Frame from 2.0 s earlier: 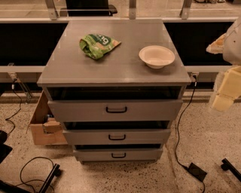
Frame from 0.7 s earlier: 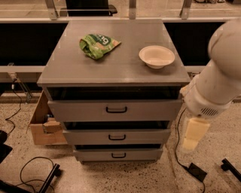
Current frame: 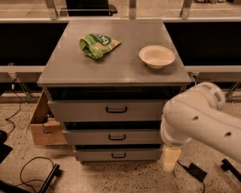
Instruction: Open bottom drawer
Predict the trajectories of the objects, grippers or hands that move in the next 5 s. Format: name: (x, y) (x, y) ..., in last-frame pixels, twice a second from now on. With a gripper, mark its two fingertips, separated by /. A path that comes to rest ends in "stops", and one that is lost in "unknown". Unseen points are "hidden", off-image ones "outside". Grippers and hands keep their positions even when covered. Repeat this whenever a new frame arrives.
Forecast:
white gripper with yellow fingers: (168, 170)/(164, 119) (163, 176)/(160, 128) (162, 176)/(159, 129) (156, 177)/(153, 133) (154, 181)/(150, 139) (151, 184)/(147, 144) (149, 186)/(145, 146) (146, 188)/(143, 150) (144, 187)/(142, 152) stops

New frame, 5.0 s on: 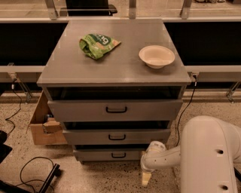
white gripper with yellow fingers: (145, 185)/(143, 152) (146, 182)/(145, 151) (146, 178)/(144, 149) (145, 173)/(144, 148) (146, 166)/(145, 150) (146, 161)/(146, 153) (147, 162)/(146, 156) (147, 162)/(146, 156) (147, 166)/(146, 154) (147, 170)/(145, 151) (146, 175)/(144, 149)

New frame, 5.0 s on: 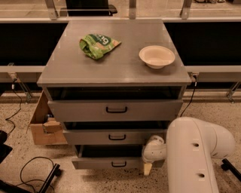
grey bottom drawer with black handle: (118, 158) (118, 161) (118, 164) (118, 166) (118, 167) (118, 167) (118, 167) (118, 167) (118, 168) (118, 171) (118, 174)
white gripper with yellow fingers: (146, 175)/(144, 149) (146, 178)/(144, 159) (145, 180)/(144, 170) (145, 181)/(144, 172) (145, 182)/(144, 175) (144, 186)/(143, 171) (145, 191)/(142, 162) (143, 191)/(141, 164) (143, 191)/(141, 172) (143, 191)/(141, 181) (142, 191)/(141, 191)

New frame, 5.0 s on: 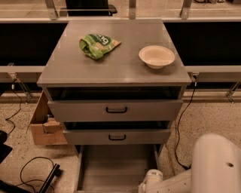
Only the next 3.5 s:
white gripper with yellow fingers: (142, 191)/(141, 191) (142, 191)/(141, 191) (142, 191)/(141, 191) (142, 191)/(141, 191) (142, 191)/(140, 189) (142, 191)/(139, 183) (139, 191)/(137, 177) (140, 191)/(138, 173)

